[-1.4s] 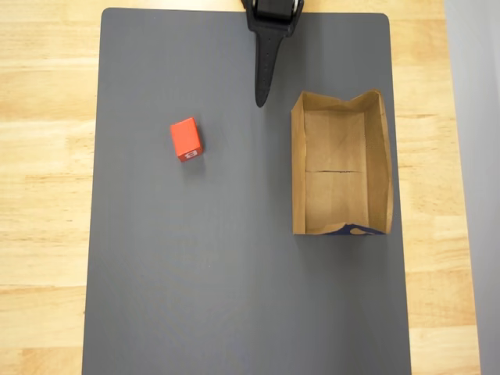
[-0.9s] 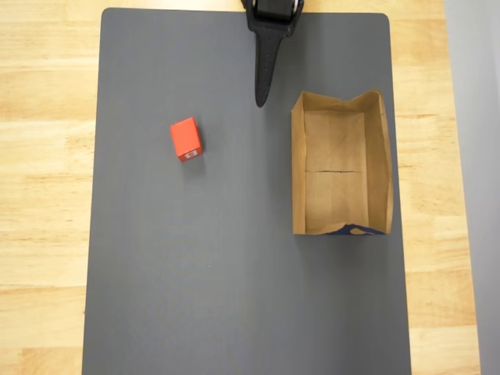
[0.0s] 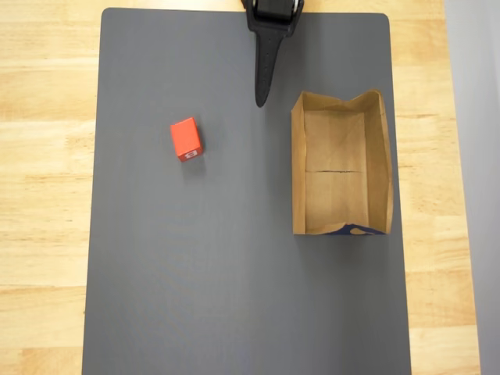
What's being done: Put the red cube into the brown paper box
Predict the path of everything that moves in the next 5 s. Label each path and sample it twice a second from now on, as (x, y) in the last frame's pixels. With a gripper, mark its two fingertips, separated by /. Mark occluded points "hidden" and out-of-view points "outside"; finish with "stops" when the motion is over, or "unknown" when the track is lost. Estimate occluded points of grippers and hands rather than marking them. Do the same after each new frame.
black robot gripper: (260, 106)/(260, 102) (260, 106)/(260, 102) (260, 106)/(260, 102) (261, 106)/(261, 102) (264, 107)/(263, 103) (262, 108)/(262, 103) (248, 113)/(244, 102) (227, 123)/(220, 95) (200, 158)/(193, 112) (198, 160)/(190, 119) (196, 163)/(188, 126)

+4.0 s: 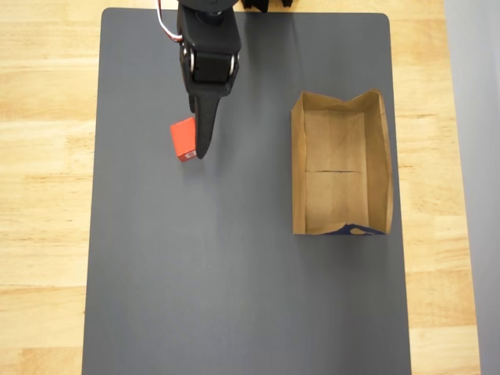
red cube: (187, 139) (187, 139) (187, 139) (185, 136) (203, 139) (254, 155) (331, 128) (351, 134) (337, 168) (334, 176) (334, 176)
black robot gripper: (200, 158)/(193, 112) (198, 160)/(190, 119) (196, 163)/(188, 126) (189, 160)/(185, 129) (203, 161)/(200, 132) (254, 173)/(241, 140) (336, 148)/(312, 123) (356, 153)/(332, 129) (346, 157)/(320, 133) (285, 126)/(276, 115) (257, 109)/(256, 105)

